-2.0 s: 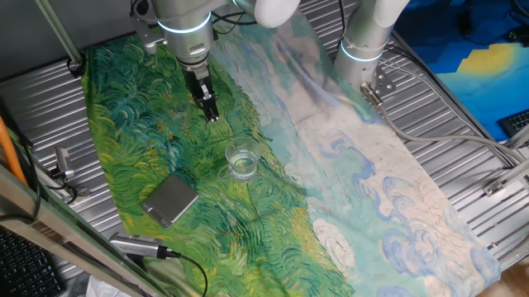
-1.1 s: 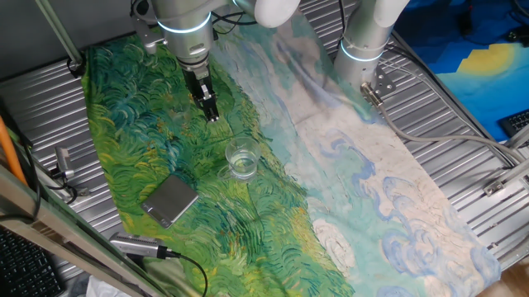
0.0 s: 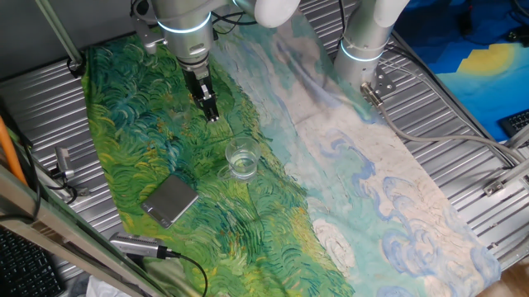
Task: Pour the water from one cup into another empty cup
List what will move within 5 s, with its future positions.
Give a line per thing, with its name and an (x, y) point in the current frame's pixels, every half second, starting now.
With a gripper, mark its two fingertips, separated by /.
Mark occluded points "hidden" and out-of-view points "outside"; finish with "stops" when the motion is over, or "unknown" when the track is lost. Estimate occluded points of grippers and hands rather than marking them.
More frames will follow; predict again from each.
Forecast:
gripper: (212, 120)/(197, 93) (211, 116)/(199, 101) (207, 112)/(203, 108) (205, 112)/(205, 112) (189, 136)/(189, 136) (181, 152)/(181, 152) (182, 152)/(182, 152) (182, 152)/(182, 152) (178, 159)/(178, 159) stops

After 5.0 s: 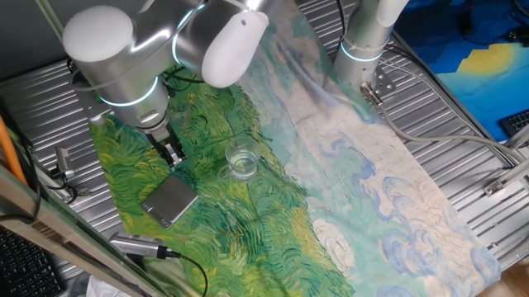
gripper: (177, 159)/(177, 159) (178, 159)/(178, 159) (179, 158)/(179, 158) (181, 157)/(181, 157) (195, 142)/(195, 142) (197, 138)/(197, 138) (197, 139)/(197, 139) (196, 139)/(196, 139) (199, 141)/(199, 141) (214, 145)/(214, 145) (214, 146)/(213, 146)

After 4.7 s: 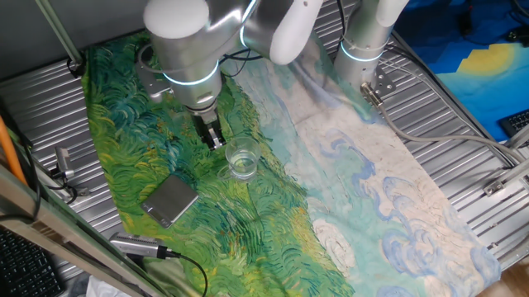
gripper: (213, 146)/(213, 146) (215, 148)/(212, 144) (214, 150)/(210, 144) (205, 141)/(201, 136) (207, 145)/(204, 139) (216, 153)/(212, 147) (217, 154)/(214, 148) (222, 159)/(219, 153) stops

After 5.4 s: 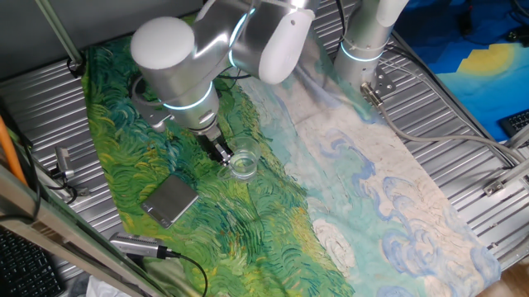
gripper: (224, 162)/(219, 157) (224, 162)/(220, 157) (226, 166)/(223, 160) (227, 165)/(222, 159) (227, 169)/(220, 158) (228, 171)/(220, 160) (228, 173)/(220, 162) (228, 175)/(221, 164) (228, 176)/(220, 165) (228, 177)/(221, 167) (227, 175)/(223, 170)

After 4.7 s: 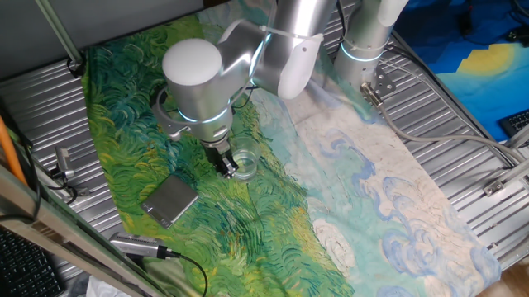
clear plastic cup with water: (242, 160) (242, 160) (242, 160) (242, 160) (241, 160) (240, 155) (236, 150) (233, 143) (230, 136) (227, 127) (226, 118)
gripper: (227, 175)/(223, 169) (227, 175)/(223, 170) (227, 175)/(224, 171) (227, 175)/(224, 171) (227, 175)/(224, 171) (225, 173)/(222, 169) (221, 164)/(218, 160) (219, 159)/(216, 155) (215, 151)/(212, 147) (213, 141)/(210, 138) (211, 135)/(208, 131)

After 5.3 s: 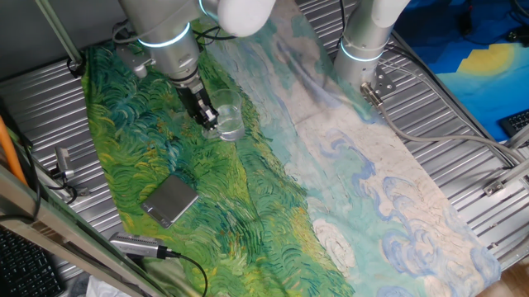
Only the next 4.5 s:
clear plastic cup with water: (226, 116) (223, 115) (223, 111) (224, 110) (223, 109) (223, 110) (223, 110) (217, 111) (212, 113) (206, 115)
gripper: (211, 132)/(208, 128) (210, 130)/(207, 127) (210, 126)/(207, 123) (211, 126)/(207, 123) (210, 126)/(207, 122) (210, 126)/(207, 122) (210, 126)/(206, 122) (202, 122)/(198, 119) (193, 130)/(190, 127) (191, 130)/(188, 127)

